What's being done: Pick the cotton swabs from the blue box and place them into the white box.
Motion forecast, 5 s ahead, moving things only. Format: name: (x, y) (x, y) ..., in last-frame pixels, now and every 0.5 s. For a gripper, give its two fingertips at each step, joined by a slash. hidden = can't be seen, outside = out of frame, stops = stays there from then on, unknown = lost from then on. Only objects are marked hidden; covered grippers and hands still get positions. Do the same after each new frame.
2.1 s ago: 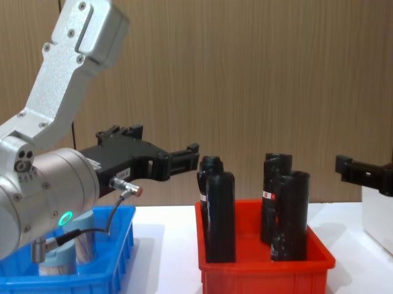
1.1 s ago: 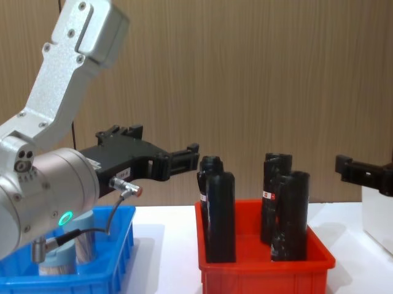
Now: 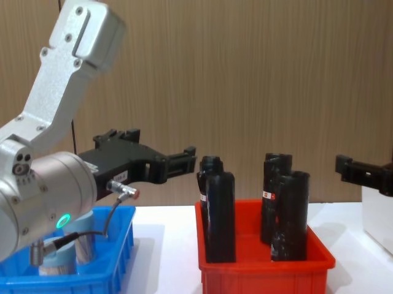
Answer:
left gripper: (192, 159)/(136, 138) (151, 169)/(98, 156) (109, 180)/(58, 175) (97, 199)/(47, 198) (98, 215)/(47, 216) (96, 228)/(45, 231) (86, 235)/(37, 237) (81, 235)/(32, 235) (79, 236)/(30, 235) (79, 239)/(29, 238) (79, 242)/(28, 242)

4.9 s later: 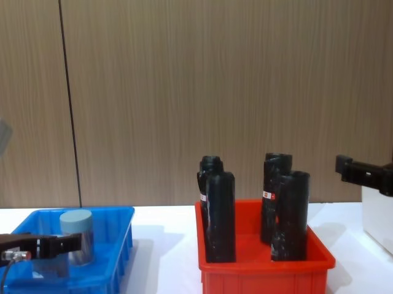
clear jar with teal lid: (50, 262) (51, 262) (51, 262) (51, 258) (71, 226) (104, 191) (145, 155) (194, 131) (243, 115) (276, 104) (286, 100)
left gripper: (78, 242)/(28, 241) (81, 244)/(31, 245) (73, 245)/(32, 246) (67, 238)/(36, 238) (85, 202)/(56, 202) (117, 163)/(89, 163) (158, 123)/(131, 123) (208, 96)/(178, 96) (257, 77)/(227, 79) (292, 64)/(262, 68) (303, 60)/(272, 64)
right gripper: (340, 165)/(392, 155) (340, 165)/(392, 155) (340, 165)/(392, 155) (340, 165)/(392, 155) (340, 165)/(392, 155) (340, 165)/(392, 155) (340, 165)/(392, 155) (340, 165)/(392, 155) (339, 165)/(392, 155) (336, 164)/(391, 153) (324, 157)/(378, 146)

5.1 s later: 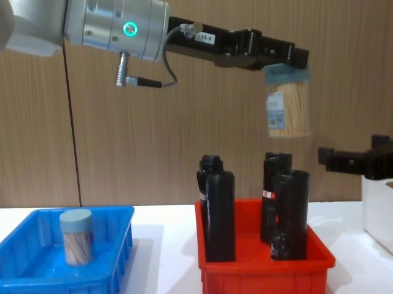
clear jar with teal lid: (287, 99) (289, 99) (290, 98) (290, 98) (290, 98) (291, 98) (292, 98) (297, 96) (299, 94) (313, 99) (349, 114)
left gripper: (305, 59)/(274, 64) (307, 58)/(276, 63) (307, 58)/(277, 63) (308, 58)/(278, 62) (308, 58)/(278, 62) (308, 58)/(278, 62) (308, 57)/(278, 62) (308, 57)/(277, 62) (310, 56)/(275, 63) stops
right gripper: (322, 156)/(376, 144) (307, 142)/(358, 132) (287, 130)/(337, 124) (274, 123)/(323, 118) (266, 120)/(316, 113) (265, 118)/(315, 111) (265, 116)/(313, 109) (270, 112)/(309, 107) (272, 109)/(306, 105) (286, 114)/(320, 110) (323, 128)/(356, 124)

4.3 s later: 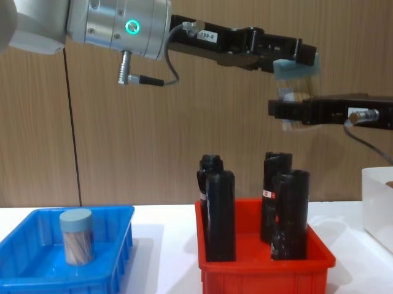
clear jar with teal lid: (299, 92) (335, 108) (370, 124) hidden hidden hidden hidden hidden hidden hidden hidden
left gripper: (312, 56)/(273, 65) (312, 56)/(273, 65) (312, 56)/(273, 65) (312, 56)/(273, 65) (312, 56)/(273, 65) (312, 56)/(273, 65) (312, 56)/(273, 65) (311, 57)/(273, 66) (297, 82)/(257, 84) (275, 114)/(233, 108) (254, 135)/(211, 122)
right gripper: (271, 108)/(305, 105) (308, 123)/(342, 119) (345, 137)/(378, 132) outside outside outside outside outside outside (377, 170)/(392, 164) (341, 165)/(392, 156)

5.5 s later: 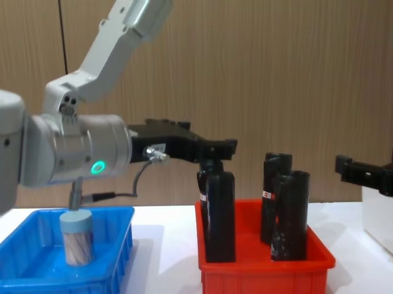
left gripper: (233, 149)/(187, 130) (220, 151)/(171, 132) (208, 153)/(155, 133) (195, 156)/(139, 135) stops
right gripper: (340, 165)/(392, 155) (340, 165)/(392, 155) (340, 165)/(392, 155) (340, 165)/(392, 155) (338, 167)/(392, 157) (337, 168)/(392, 159) (325, 178)/(375, 170) (317, 178)/(360, 173) (305, 180)/(346, 175) (293, 181)/(332, 177) (281, 183)/(317, 179)

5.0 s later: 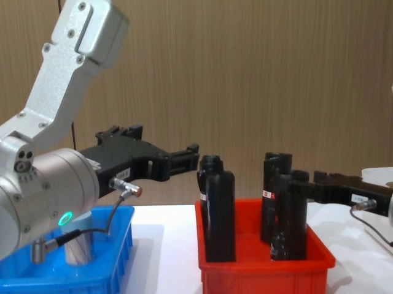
black garbage bag roll: (290, 221) (290, 221) (290, 220) (288, 215) (301, 171) (351, 115) hidden hidden hidden hidden hidden
right gripper: (281, 183)/(317, 179) (274, 186)/(307, 181) (271, 187)/(301, 182) (271, 179)/(297, 174) (286, 133)/(313, 127) (336, 73)/(366, 69) outside outside outside outside outside

